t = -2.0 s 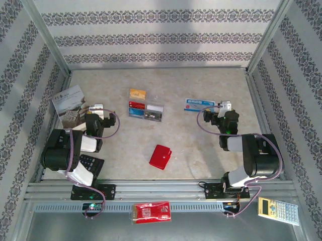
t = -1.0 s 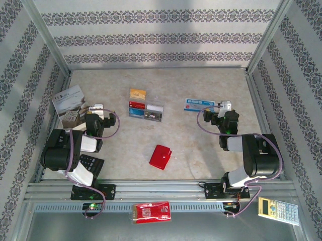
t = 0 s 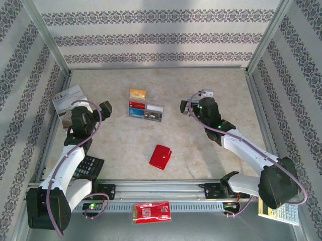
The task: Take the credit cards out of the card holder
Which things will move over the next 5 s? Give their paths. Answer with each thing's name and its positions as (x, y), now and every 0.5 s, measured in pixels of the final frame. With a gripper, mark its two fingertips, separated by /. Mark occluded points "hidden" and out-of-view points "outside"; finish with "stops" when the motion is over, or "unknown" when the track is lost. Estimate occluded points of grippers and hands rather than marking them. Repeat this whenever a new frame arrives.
red card holder: (160, 157) (160, 157) (160, 157) (160, 157) (162, 146) (160, 141) (160, 141) (160, 141) (161, 139) stops
robot's left gripper: (92, 108)/(108, 102) (102, 113)/(117, 108) (103, 113)/(117, 109) (103, 113)/(117, 109) (103, 114)/(117, 109) (118, 118)/(129, 113) (141, 133)/(152, 129) (150, 141)/(157, 138) (155, 142)/(160, 140) (158, 137)/(158, 137) (158, 136)/(158, 136)
robot's right gripper: (183, 101)/(200, 103) (168, 126)/(183, 129) (161, 142)/(173, 142) (159, 153)/(170, 150) (162, 141)/(172, 137) (162, 130)/(173, 128) (166, 134)/(175, 136) (165, 137)/(171, 139) (166, 139)/(170, 140) (166, 134)/(171, 135) (160, 137)/(167, 138)

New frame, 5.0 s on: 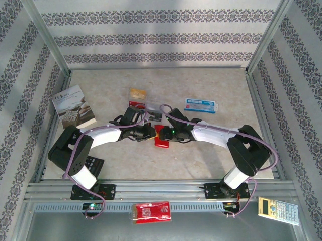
red card holder: (162, 137) (161, 137) (160, 138) (158, 137) (154, 136) (155, 135) (160, 136) (160, 136) (155, 135) (154, 135) (157, 135)
robot's left gripper: (158, 136)/(158, 136) (157, 137)/(157, 137) (156, 138)/(156, 138) (151, 139)/(157, 137) (134, 128)/(145, 122) (136, 131)/(144, 127) (149, 135)/(154, 133) (151, 136)/(155, 135) (151, 134)/(155, 132) (153, 134)/(156, 133) (165, 132)/(165, 132)
robot's right gripper: (160, 137)/(167, 138) (163, 138)/(168, 138) (169, 137)/(173, 137) (167, 137)/(167, 137) (160, 128)/(160, 128) (166, 129)/(166, 129) (175, 134)/(175, 134) (175, 134)/(176, 134) (168, 122)/(175, 123) (161, 123)/(166, 123) (169, 122)/(173, 123)

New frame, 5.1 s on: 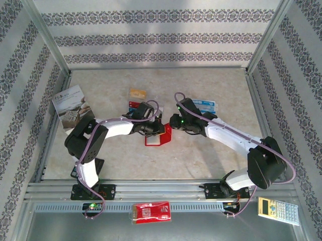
robot's left gripper: (167, 133)/(167, 133) (166, 135)/(166, 135) (158, 132)/(160, 132) (147, 136)/(152, 134) (151, 138)/(153, 138) (157, 135)/(158, 135) (160, 136)/(161, 135) (164, 134)/(167, 133) (164, 136)/(168, 133) (164, 136)/(169, 133) (163, 136)/(167, 134)
robot's right gripper: (170, 123)/(173, 124) (168, 129)/(170, 130) (170, 136)/(171, 136) (170, 136)/(171, 136) (170, 136)/(171, 136) (170, 136)/(171, 136) (170, 135)/(172, 136) (176, 127)/(178, 128) (170, 127)/(172, 128) (167, 126)/(170, 127) (166, 128)/(168, 129)

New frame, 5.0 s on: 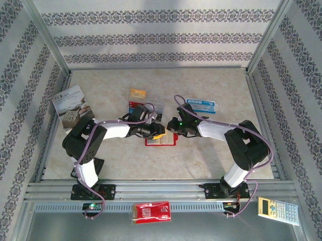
robot's left gripper: (164, 136)/(167, 134) (149, 135)/(154, 133) (151, 138)/(154, 136) (155, 138)/(157, 137) (162, 135)/(165, 133) (167, 134)/(171, 132) (155, 130)/(159, 127) (149, 135)/(152, 134) (150, 136)/(154, 134) (150, 137)/(155, 136) (151, 137)/(156, 136)
robot's right gripper: (166, 128)/(168, 129) (168, 131)/(169, 132) (167, 131)/(169, 132) (168, 131)/(169, 132) (168, 130)/(170, 131) (176, 122)/(178, 123) (166, 124)/(168, 125) (159, 131)/(161, 132) stops

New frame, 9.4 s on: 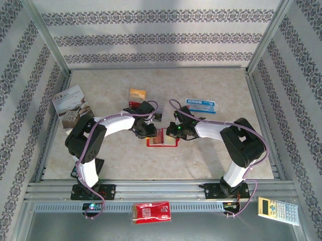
red credit card: (158, 137) (158, 137) (158, 137) (158, 137) (159, 137) (162, 136) (166, 131) (170, 125) (174, 119) (164, 103) (143, 100)
robot's left gripper: (152, 138)/(156, 137) (152, 138)/(156, 138) (152, 138)/(155, 138) (152, 138)/(155, 138) (152, 138)/(155, 138) (152, 138)/(155, 137) (152, 138)/(155, 138) (151, 138)/(156, 137) (140, 126)/(149, 124) (117, 118)/(131, 111) (107, 119)/(120, 110)
robot's right gripper: (166, 134)/(166, 134) (161, 133)/(163, 134) (161, 137)/(163, 138) (160, 138)/(162, 138) (163, 137)/(163, 138) (164, 137)/(167, 138) (163, 137)/(165, 138) (168, 135)/(168, 135) (175, 121)/(175, 121) (165, 105)/(166, 105) (143, 100)/(143, 100)

